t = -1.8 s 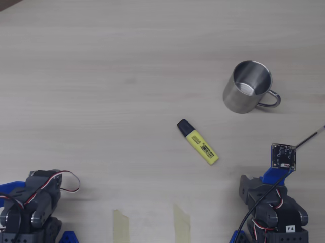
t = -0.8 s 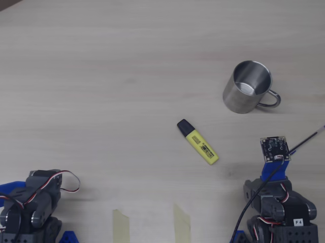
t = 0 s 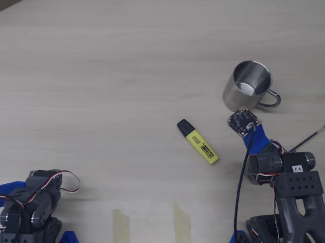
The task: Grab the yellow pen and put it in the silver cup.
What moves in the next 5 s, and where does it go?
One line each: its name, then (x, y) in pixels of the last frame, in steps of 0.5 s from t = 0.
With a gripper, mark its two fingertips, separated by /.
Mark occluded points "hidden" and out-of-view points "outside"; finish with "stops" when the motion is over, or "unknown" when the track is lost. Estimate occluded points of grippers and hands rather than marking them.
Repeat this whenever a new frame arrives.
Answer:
gripper: (248, 163)/(250, 154) (230, 147)/(231, 138) (211, 144)/(211, 136) (198, 149)/(197, 141) (195, 148)/(194, 140) (200, 150)/(200, 139) (203, 154)/(203, 142) (203, 158)/(203, 146) (203, 158)/(203, 146) (203, 156)/(203, 148) (204, 157)/(204, 149)

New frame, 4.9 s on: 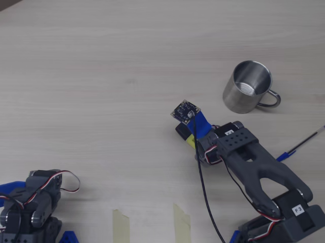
yellow highlighter pen: (198, 145) (198, 137) (202, 115) (211, 83) (232, 65) (245, 66) (256, 72) (265, 77) (272, 79) (271, 75) (269, 71)
gripper: (203, 158)/(204, 150) (202, 148)/(203, 139) (204, 124)/(205, 115) (212, 95)/(215, 87) (227, 76)/(232, 68) (247, 73)/(254, 66) (255, 76)/(263, 71) (252, 85)/(260, 80) (258, 90)/(267, 86) (260, 90)/(268, 85) (259, 80)/(267, 75)

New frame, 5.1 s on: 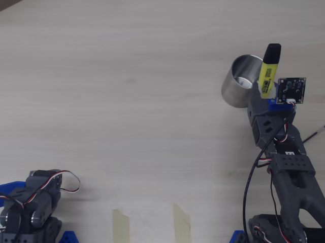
yellow highlighter pen: (269, 70) (268, 64) (269, 52) (264, 46) (257, 51) (253, 57) (250, 60) (251, 60) (250, 69) (246, 88) (246, 88)
gripper: (259, 80)/(267, 75) (259, 72)/(268, 67) (261, 59)/(269, 54) (259, 53)/(268, 48) (248, 61)/(255, 57) (243, 70)/(250, 66) (242, 73)/(249, 68) (242, 73)/(249, 68) (243, 73)/(251, 67) (243, 73)/(252, 67) (247, 66)/(256, 60)

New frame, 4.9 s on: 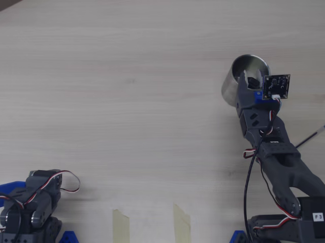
gripper: (245, 70)/(254, 64) (248, 57)/(257, 51) (251, 65)/(261, 60) (255, 76)/(265, 72) (259, 94)/(264, 92) (256, 103)/(260, 102) (251, 124)/(253, 123) (248, 143)/(249, 142) (245, 164)/(246, 163) (244, 176)/(245, 175) (244, 176)/(245, 175)

